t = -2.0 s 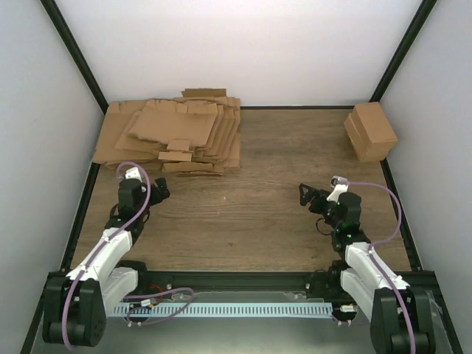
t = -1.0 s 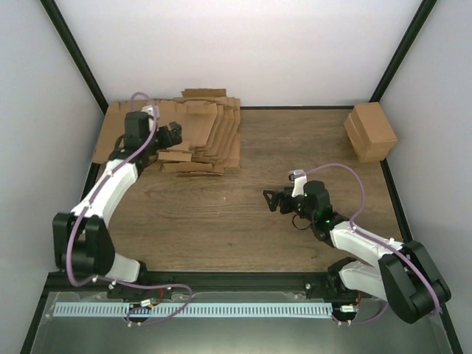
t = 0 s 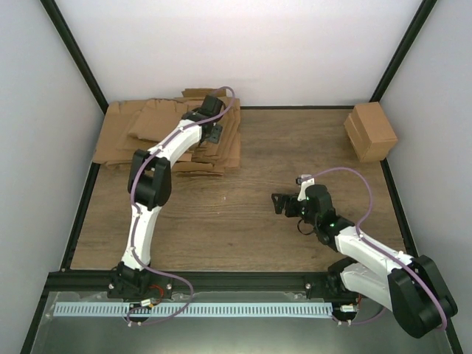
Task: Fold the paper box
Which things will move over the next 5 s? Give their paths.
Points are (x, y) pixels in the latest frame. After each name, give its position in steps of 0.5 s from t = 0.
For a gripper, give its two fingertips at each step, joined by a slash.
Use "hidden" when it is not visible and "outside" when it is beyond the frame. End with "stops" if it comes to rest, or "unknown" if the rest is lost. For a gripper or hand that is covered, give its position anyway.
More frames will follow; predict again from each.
flat brown cardboard box blank: (175, 125) (174, 123) (173, 113) (198, 138) (232, 182) (232, 182) (232, 182) (232, 182) (232, 182) (237, 187) (238, 192)
robot's left gripper: (196, 130)/(211, 134) (197, 129)/(198, 129) (182, 106)/(183, 106) (234, 169)/(250, 177) (212, 157)/(239, 160) (166, 154)/(191, 147) (168, 144)/(191, 138) (183, 150)/(196, 146) (192, 150)/(203, 146) (206, 160)/(212, 158) (203, 178)/(207, 177)
robot's right gripper: (272, 195)/(295, 195) (272, 196)/(295, 195) (272, 195)/(295, 195) (277, 193)/(301, 194) (277, 192)/(301, 199) (266, 205)/(286, 215) (261, 211)/(279, 220) (255, 207)/(272, 216) (254, 206)/(271, 214) (254, 205)/(271, 214) (261, 200)/(279, 209)

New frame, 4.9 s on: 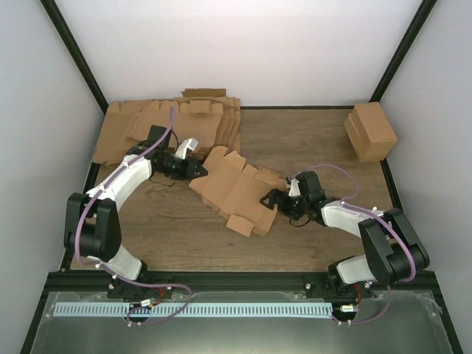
flat brown cardboard box blank: (238, 192) (238, 192) (236, 192) (226, 204) (219, 219) (221, 222) (220, 223) (218, 221) (215, 216) (216, 215) (224, 221)
robot's left gripper: (204, 174)/(207, 173) (190, 177)/(204, 175) (196, 178)/(204, 177) (182, 164)/(197, 163) (200, 163)/(215, 176) (224, 178)/(233, 197) (228, 173)/(236, 189) (224, 160)/(237, 186) (222, 158)/(237, 183) (238, 169)/(241, 177) (235, 173)/(236, 174)
robot's right gripper: (261, 200)/(279, 209) (267, 204)/(276, 210) (273, 205)/(273, 205) (268, 196)/(268, 196) (255, 208)/(256, 208) (257, 207)/(257, 207) (255, 208)/(255, 207) (253, 205)/(253, 205) (251, 202)/(251, 202) (251, 200)/(252, 200) (252, 196)/(259, 193)

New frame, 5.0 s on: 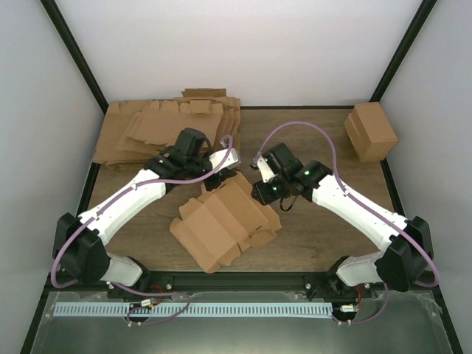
flat brown cardboard box blank: (225, 221) (236, 210) (241, 206) (244, 195) (248, 205) (250, 206) (252, 197) (250, 198) (248, 202) (243, 203) (234, 199)
robot's left gripper: (235, 173)/(235, 173) (223, 162)/(224, 163) (210, 171)/(211, 171) (205, 176)/(206, 176) (213, 185)/(214, 186) (215, 188)/(218, 190) (219, 174)/(235, 188) (216, 176)/(234, 187) (208, 181)/(225, 183) (209, 177)/(228, 179) (196, 174)/(220, 175)
robot's right gripper: (252, 196)/(260, 192) (253, 174)/(270, 169) (237, 153)/(255, 159) (238, 155)/(254, 169) (227, 165)/(240, 179) (231, 169)/(234, 173) (237, 179)/(238, 180) (236, 179)/(239, 182) (237, 186)/(249, 191) (247, 188)/(261, 190) (259, 207)/(261, 207)

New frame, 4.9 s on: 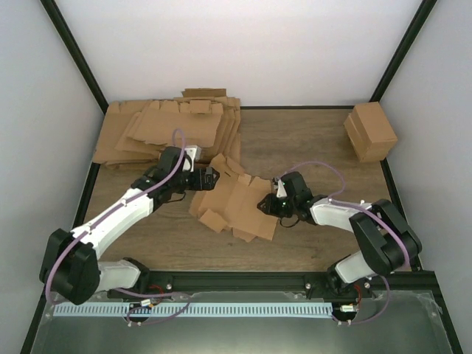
flat brown cardboard box blank: (234, 199) (236, 202) (236, 202) (240, 203) (237, 205) (235, 209) (230, 217) stops
robot's left gripper: (196, 174)/(220, 175) (192, 177)/(214, 180) (203, 177)/(218, 181) (219, 180)/(220, 181) (218, 178)/(219, 178) (222, 177)/(223, 177) (224, 185)/(224, 185) (226, 184)/(226, 185) (226, 184)/(227, 185) (225, 184)/(225, 185) (226, 188)/(226, 188)
robot's right gripper: (258, 205)/(262, 206) (259, 211)/(259, 211) (260, 212)/(260, 212) (259, 211)/(259, 211) (262, 203)/(263, 203) (267, 197)/(268, 197) (265, 202)/(274, 198) (256, 206)/(275, 195) (247, 204)/(265, 191) (260, 188)/(277, 182) (264, 193)/(274, 190)

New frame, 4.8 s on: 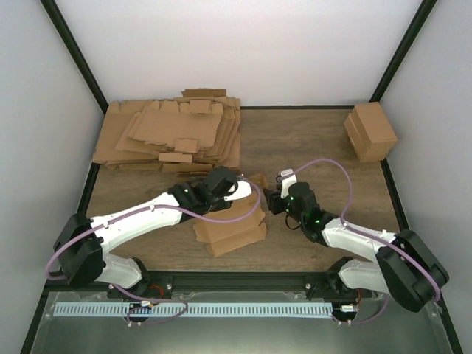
flat brown cardboard box blank: (229, 216) (232, 225) (237, 229) (237, 231) (238, 233) (238, 235) (238, 236) (238, 238) (242, 236) stops
robot's left gripper: (226, 186)/(226, 186) (225, 191)/(226, 192) (227, 195)/(227, 196) stops
robot's right gripper: (264, 190)/(276, 186) (263, 198)/(272, 196) (261, 199)/(270, 197) (260, 203)/(273, 201) (256, 207)/(271, 205) (252, 210)/(264, 210) (251, 211)/(262, 213) (254, 212)/(263, 215) (256, 208)/(266, 210) (259, 207)/(273, 208) (253, 211)/(260, 211)

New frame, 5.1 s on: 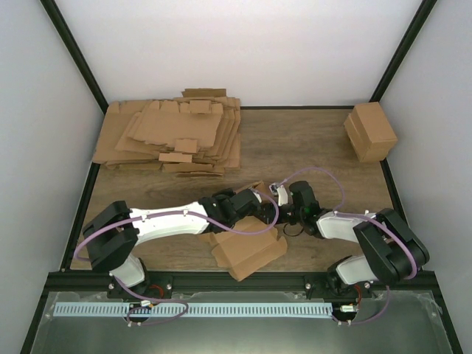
flat brown cardboard box blank: (244, 232) (250, 231) (252, 230) (247, 232) (249, 233) (260, 233) (251, 225) (244, 220) (249, 222) (253, 222) (258, 224)
robot's left gripper: (231, 195)/(231, 196) (234, 198)/(234, 198) (235, 198)/(235, 199) (233, 199)/(233, 199) (234, 199)/(235, 201) (256, 200)/(265, 228) (225, 161)/(247, 171) (215, 182)/(228, 182) (228, 199)/(237, 199) (234, 205)/(240, 206) (238, 207)/(246, 209)
robot's right gripper: (253, 212)/(260, 211) (257, 210)/(264, 210) (262, 203)/(270, 203) (268, 195)/(279, 196) (267, 192)/(269, 192) (268, 189)/(268, 189) (266, 184)/(266, 184) (266, 183)/(267, 183) (267, 185)/(267, 185) (266, 185)/(266, 185) (265, 190)/(266, 190)

